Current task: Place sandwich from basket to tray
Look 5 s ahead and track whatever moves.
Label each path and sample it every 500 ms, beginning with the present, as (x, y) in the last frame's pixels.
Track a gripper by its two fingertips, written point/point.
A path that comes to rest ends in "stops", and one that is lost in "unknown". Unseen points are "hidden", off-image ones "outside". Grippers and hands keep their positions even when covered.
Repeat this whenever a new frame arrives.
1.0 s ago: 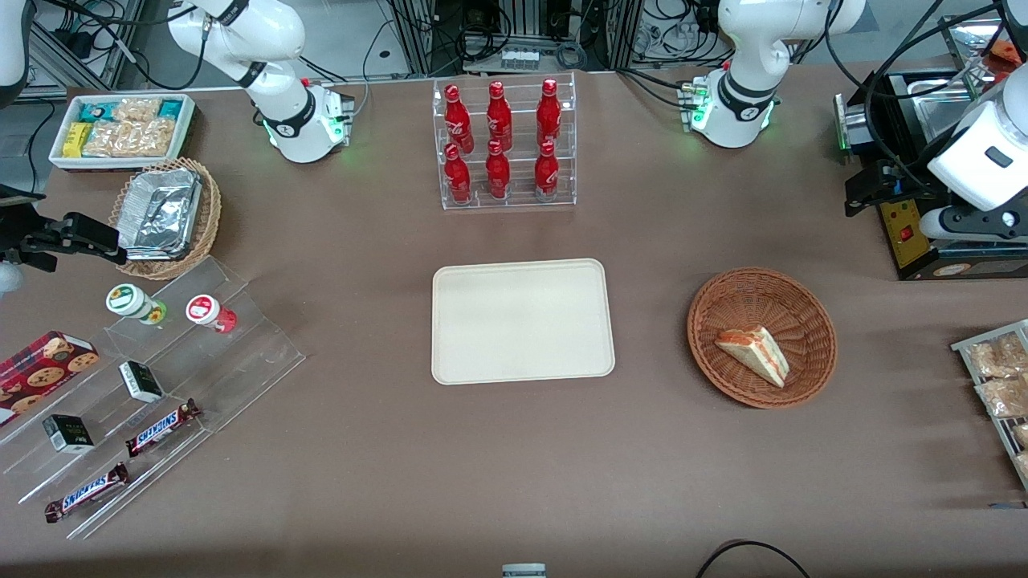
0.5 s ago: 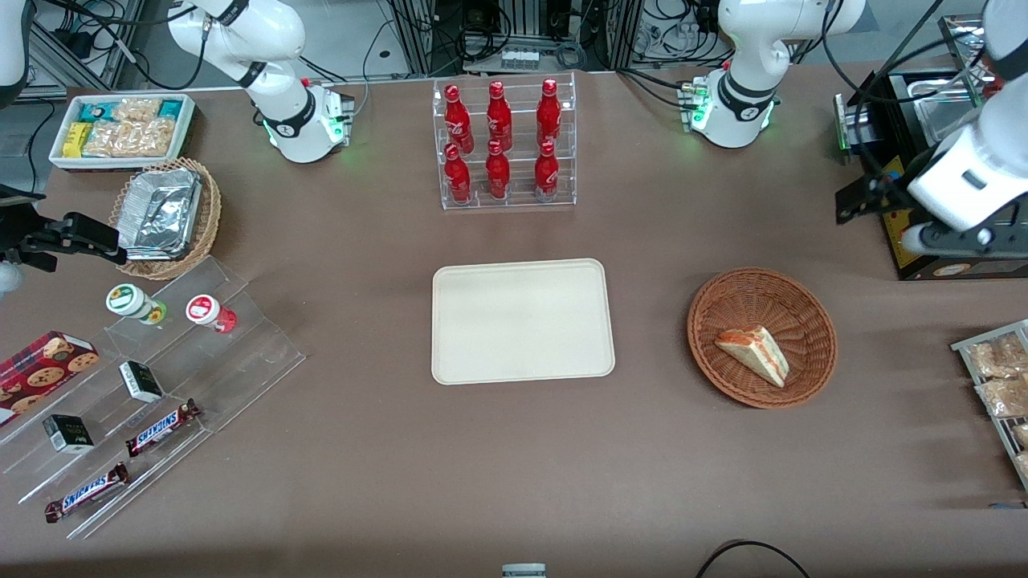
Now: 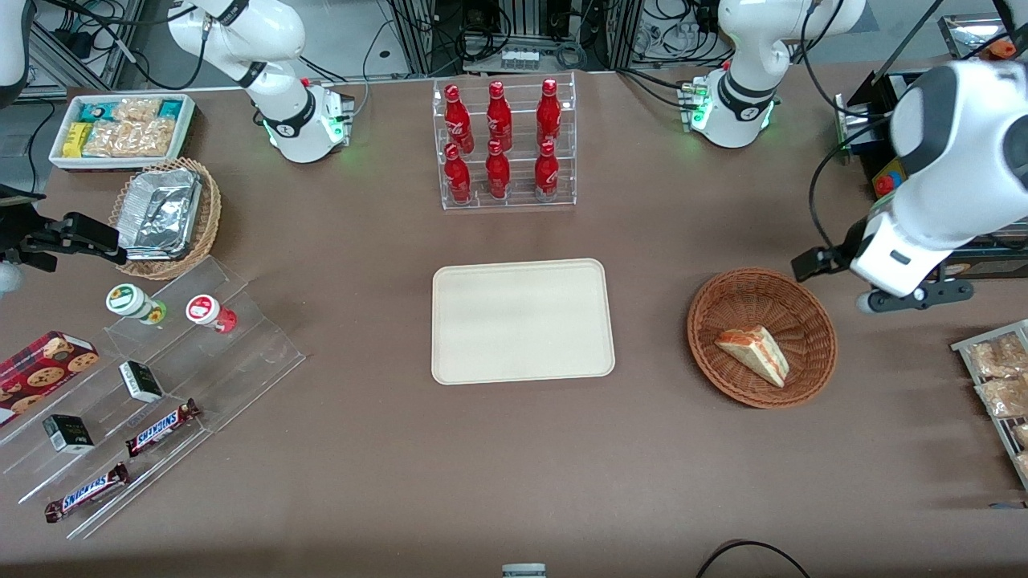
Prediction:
triangular sandwich: (755, 353) (755, 353) (755, 353) (755, 353) (755, 353) (755, 353) (749, 356) (698, 347) (646, 339) (591, 335) (532, 334)
gripper: (800, 277)/(854, 268) (775, 314)/(816, 290) (762, 337)/(798, 310) (753, 349)/(788, 322) (747, 353)/(780, 327) (742, 358)/(773, 332) (745, 353)/(760, 341) (756, 328)/(767, 322) (646, 305)/(656, 303) (557, 298)/(566, 297) (518, 302)/(526, 301)

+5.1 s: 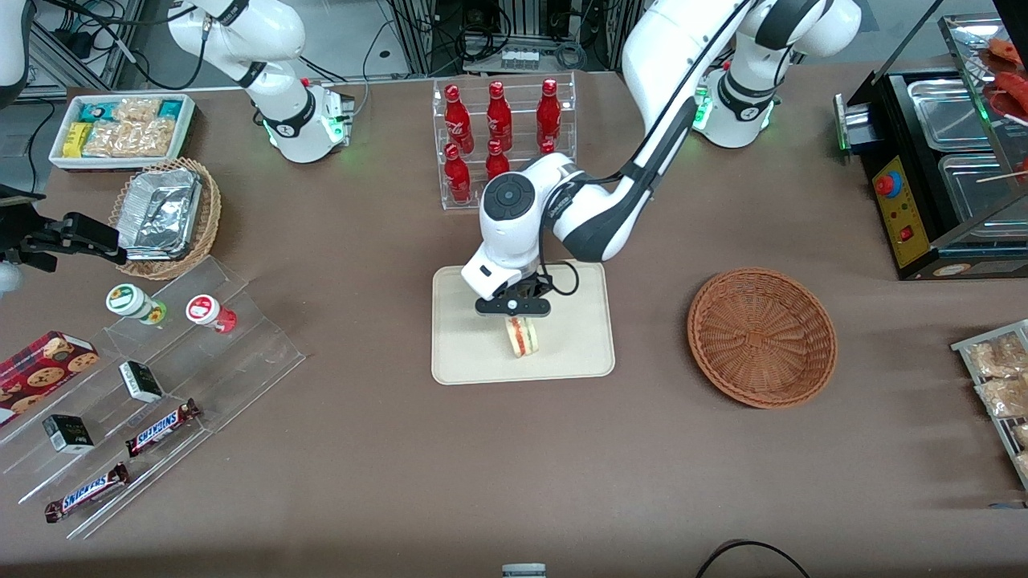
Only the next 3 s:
gripper: (514, 302)/(523, 302) (510, 300)/(519, 300) (500, 301)/(529, 302) (525, 304)/(574, 298) (622, 303)/(676, 287) (755, 290)/(813, 269) (835, 266)/(898, 250)

